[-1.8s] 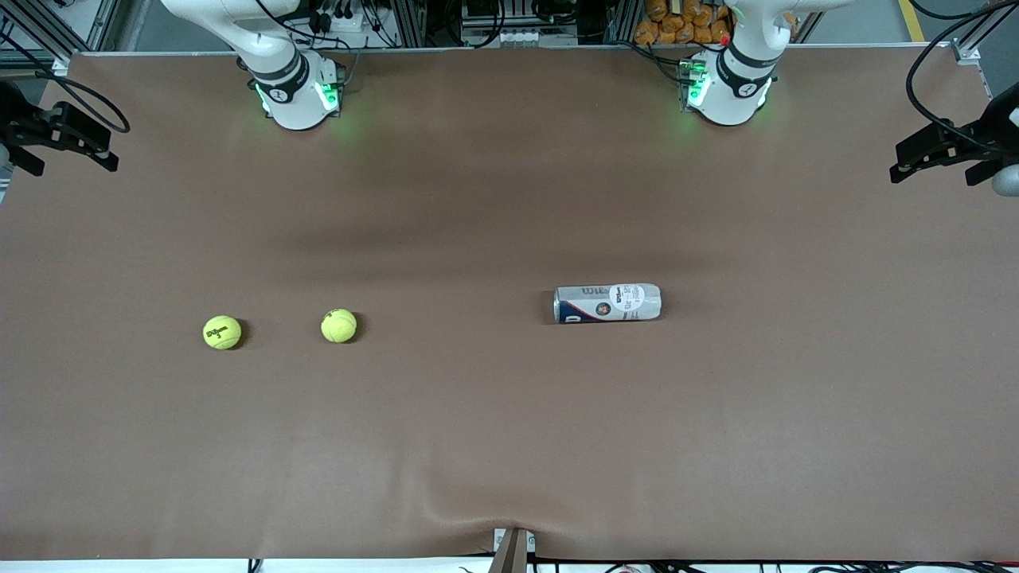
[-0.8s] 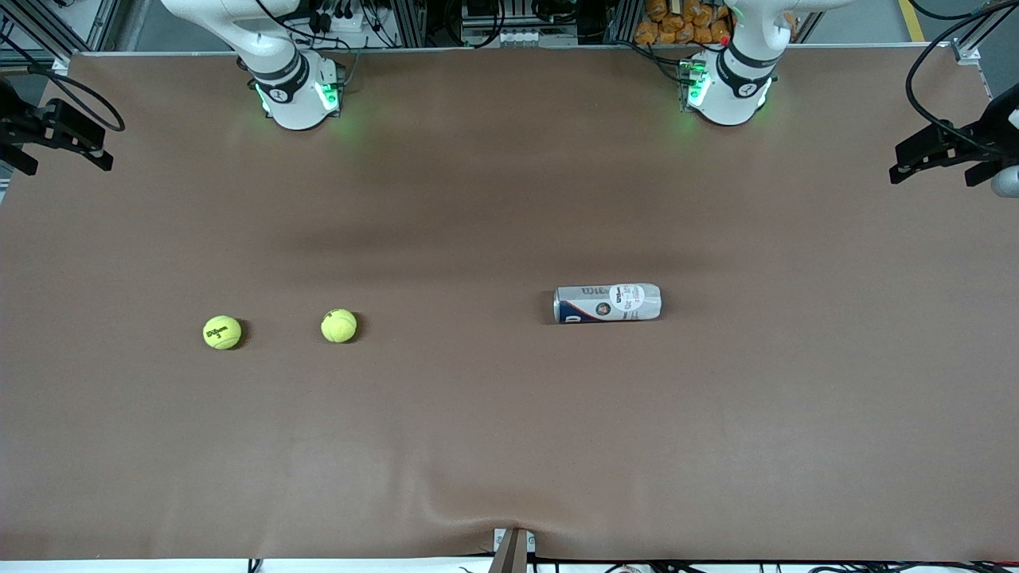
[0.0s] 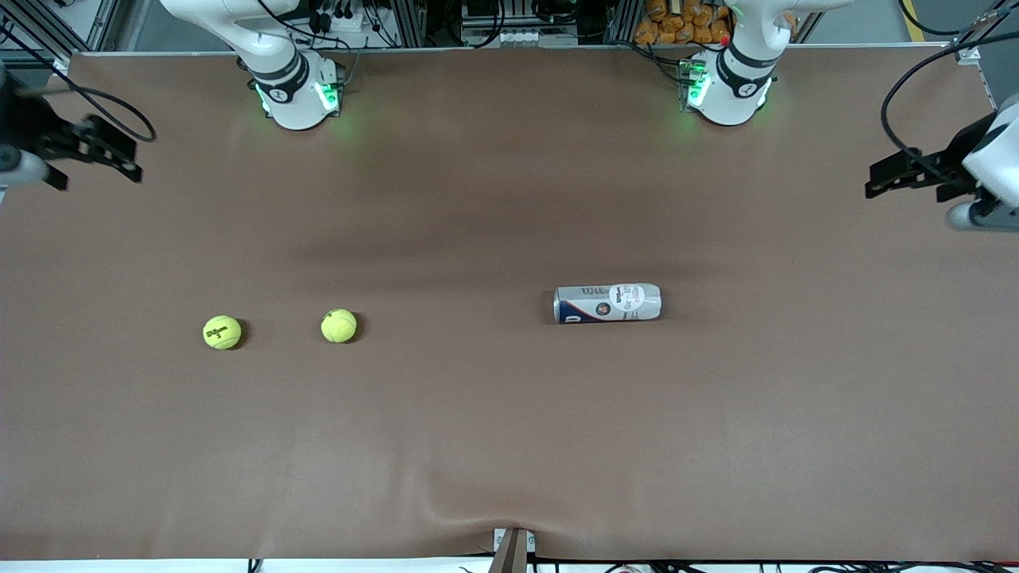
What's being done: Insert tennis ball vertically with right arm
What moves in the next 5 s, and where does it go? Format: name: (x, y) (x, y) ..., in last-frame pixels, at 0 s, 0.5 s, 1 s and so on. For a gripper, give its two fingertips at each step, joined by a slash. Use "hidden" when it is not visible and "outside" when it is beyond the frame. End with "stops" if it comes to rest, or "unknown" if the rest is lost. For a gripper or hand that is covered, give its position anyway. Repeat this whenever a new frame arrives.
yellow tennis ball: (339, 326) (339, 326) (339, 326) (339, 326) (339, 326) (339, 326) (339, 326) (339, 327) (339, 328) (327, 321) (301, 307)
robot's left gripper: (869, 193)/(934, 196) (825, 197)/(888, 206) (737, 218)/(786, 249) (694, 237)/(720, 280) (634, 258)/(646, 304) (620, 270)/(627, 313) (608, 271)/(612, 313) (609, 276)/(611, 316) (607, 281)/(608, 319) (605, 293)/(607, 318) (596, 300)/(598, 326)
robot's right gripper: (70, 185)/(139, 178) (172, 272)/(230, 267) (239, 306)/(290, 306) (297, 318)/(342, 323) (308, 328)/(350, 333) (311, 329)/(352, 334) (312, 327)/(353, 332) (314, 324)/(353, 330) (325, 326)/(353, 330) (317, 322)/(347, 328) (282, 304)/(317, 314)

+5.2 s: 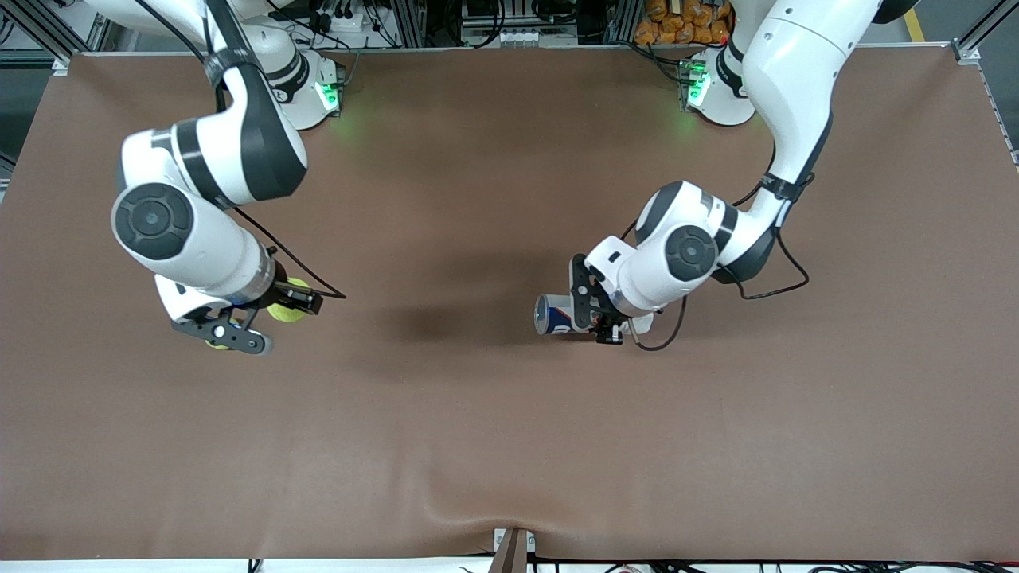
yellow tennis ball: (288, 301) (276, 288) (303, 276) (355, 266) (395, 266) (425, 269) (443, 273) (445, 268) stops
tennis ball can: (596, 315) (591, 333) (576, 344) (537, 334) (483, 309) (470, 294) (460, 281) (456, 277) stops
robot's left gripper: (592, 304)/(593, 331) (590, 323)/(589, 352) (584, 340)/(586, 368) (540, 332)/(543, 360) (468, 301)/(473, 326) (464, 292)/(469, 319) (448, 276)/(453, 303) stops
robot's right gripper: (272, 296)/(308, 307) (255, 281)/(294, 293) (284, 269)/(321, 285) (341, 253)/(374, 274) (387, 254)/(417, 277) (409, 252)/(438, 276) (435, 266)/(461, 290) (435, 253)/(461, 277) (434, 253)/(459, 277) (432, 251)/(457, 275) (427, 245)/(452, 269)

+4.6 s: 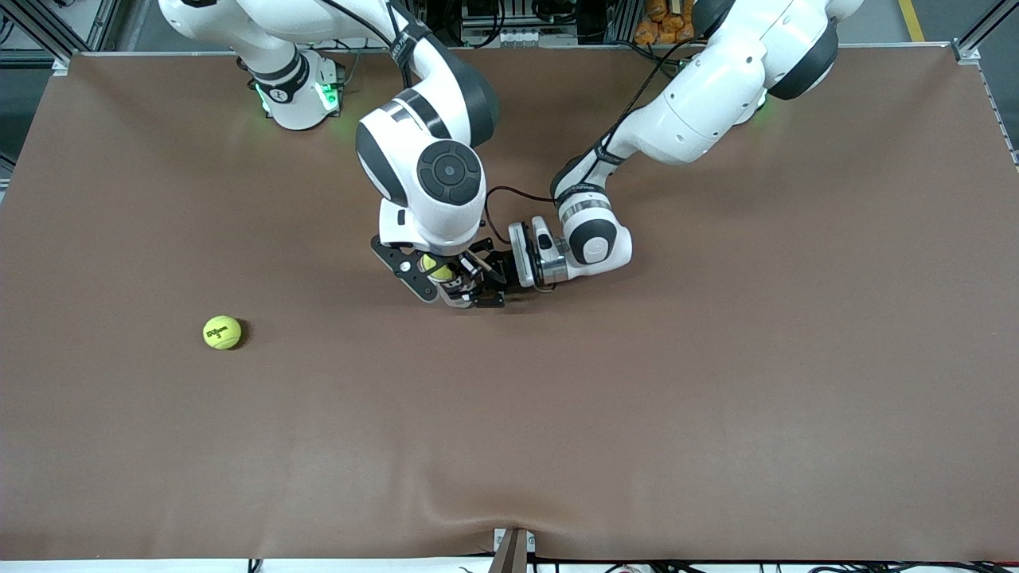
yellow tennis ball with black logo: (221, 333) (221, 333) (221, 333) (221, 333) (221, 333) (222, 333) (222, 333) (223, 333) (225, 332) (228, 325) (253, 288)
robot's right gripper: (430, 248)/(455, 273) (427, 245)/(452, 269) (422, 236)/(457, 271) (327, 240)/(372, 272) (190, 295)/(240, 315) (180, 319)/(225, 332) (182, 330)/(226, 342) (193, 328)/(234, 339) (201, 328)/(230, 337) (205, 326)/(236, 333) (232, 285)/(265, 300)

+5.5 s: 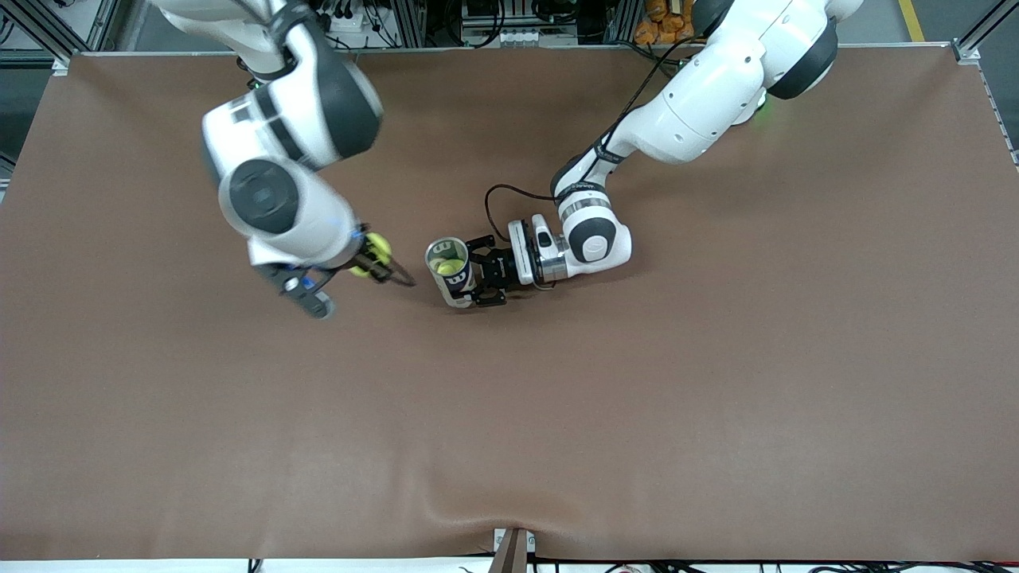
yellow tennis ball with black logo: (369, 255) (414, 242) (441, 237) (442, 243) (443, 247) (445, 253) (448, 262) stops
robot's left gripper: (447, 265)/(452, 296) (447, 264)/(452, 296) (447, 266)/(452, 295) (447, 266)/(452, 295) (447, 266)/(452, 296) (447, 266)/(452, 295) (447, 266)/(452, 295) (448, 263)/(454, 297) (453, 264)/(459, 298) (463, 263)/(471, 299) (481, 263)/(490, 303)
robot's right gripper: (349, 246)/(377, 269) (415, 225)/(440, 250) (426, 223)/(451, 248) (427, 228)/(451, 254) (424, 229)/(449, 254) (418, 223)/(453, 259) (404, 225)/(439, 263) (267, 181)/(319, 212) (109, 100)/(181, 115) (27, 126)/(99, 130) (29, 165)/(97, 167)

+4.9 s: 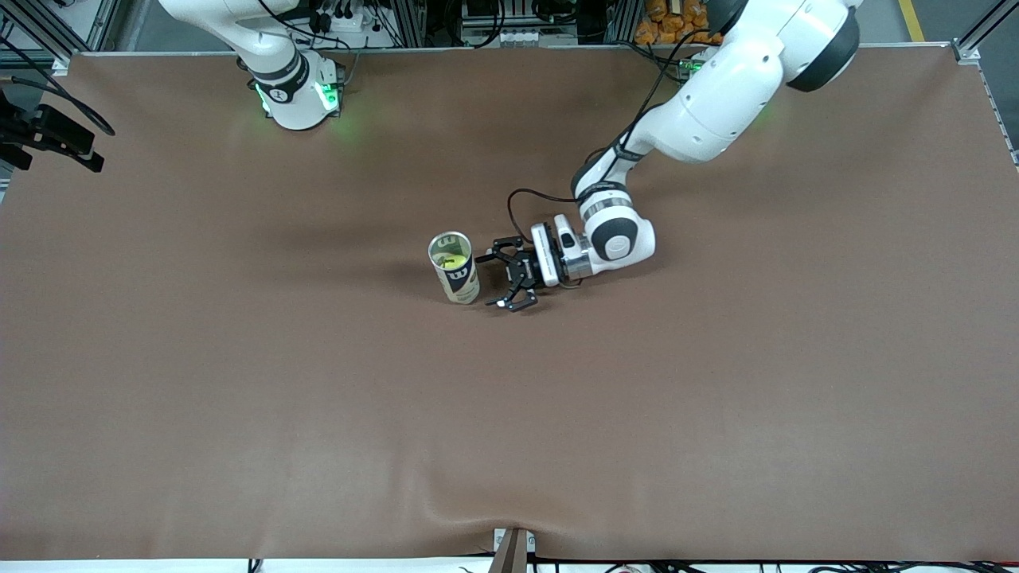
robot's left gripper: (477, 263)/(486, 303) (510, 261)/(518, 302) (584, 271)/(585, 313) (685, 273)/(677, 316) (763, 280)/(756, 325) (775, 283)/(774, 327) (795, 279)/(805, 317) (810, 253)/(842, 285) (838, 189)/(890, 211) (929, 155)/(991, 166) (932, 150)/(1003, 152)
robot's right gripper: (32, 164)/(99, 166) (5, 171)/(74, 172) (28, 177)/(97, 174) (21, 168)/(91, 159) stops

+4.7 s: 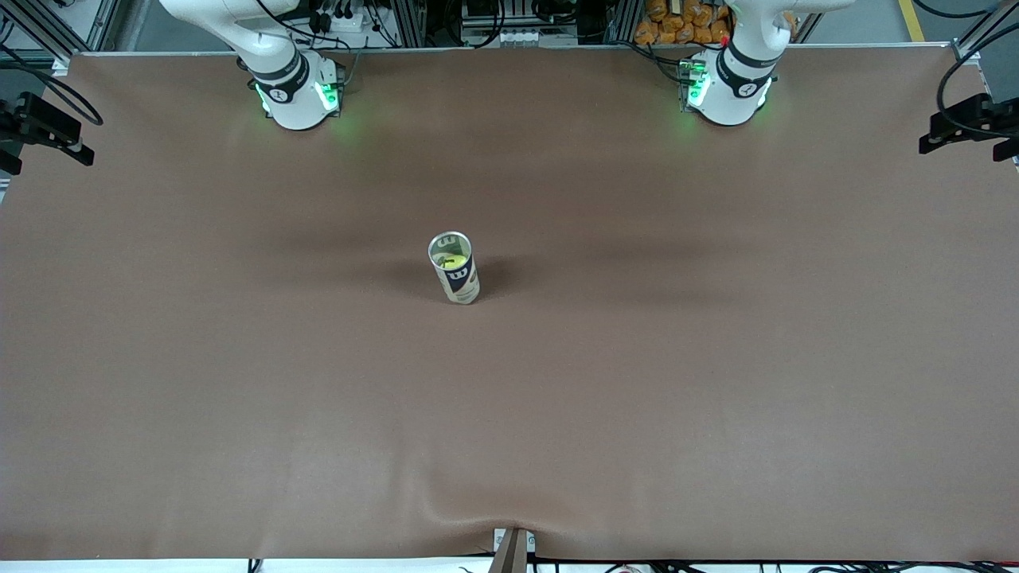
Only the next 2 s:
robot's left gripper: (922, 149)/(991, 155) (942, 158)/(1014, 158) (924, 164)/(994, 161) (899, 176)/(966, 173) (897, 177)/(963, 172)
robot's right gripper: (23, 168)/(91, 160) (25, 169)/(92, 160) (26, 169)/(93, 160) (43, 172)/(111, 160) (53, 179)/(120, 168)

